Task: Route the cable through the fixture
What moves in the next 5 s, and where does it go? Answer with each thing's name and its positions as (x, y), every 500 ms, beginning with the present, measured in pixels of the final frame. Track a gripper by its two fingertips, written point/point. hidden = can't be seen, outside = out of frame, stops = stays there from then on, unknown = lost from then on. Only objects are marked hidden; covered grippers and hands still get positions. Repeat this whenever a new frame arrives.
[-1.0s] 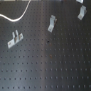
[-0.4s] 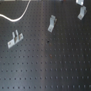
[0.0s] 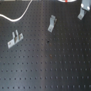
white cable with red and blue tape: (26, 11) (48, 2) (50, 0) (51, 0) (52, 0) (54, 1) (54, 1) (55, 2) (55, 2) (55, 2) (55, 2)
robot gripper: outside outside outside (86, 13)/(85, 10) (82, 15)/(82, 12) (78, 17)/(78, 14) (72, 20)/(72, 17) (75, 18)/(75, 16) (77, 13)/(77, 11) (78, 8)/(79, 6) (77, 6)/(78, 4)

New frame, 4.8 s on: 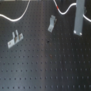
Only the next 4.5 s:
white cable with red and blue tape: (55, 1) (55, 2) (57, 4) (59, 2) (60, 1) stops
robot gripper: (79, 7)/(79, 4) (75, 5)/(76, 2) outside outside outside outside outside outside outside (76, 2)/(77, 0)

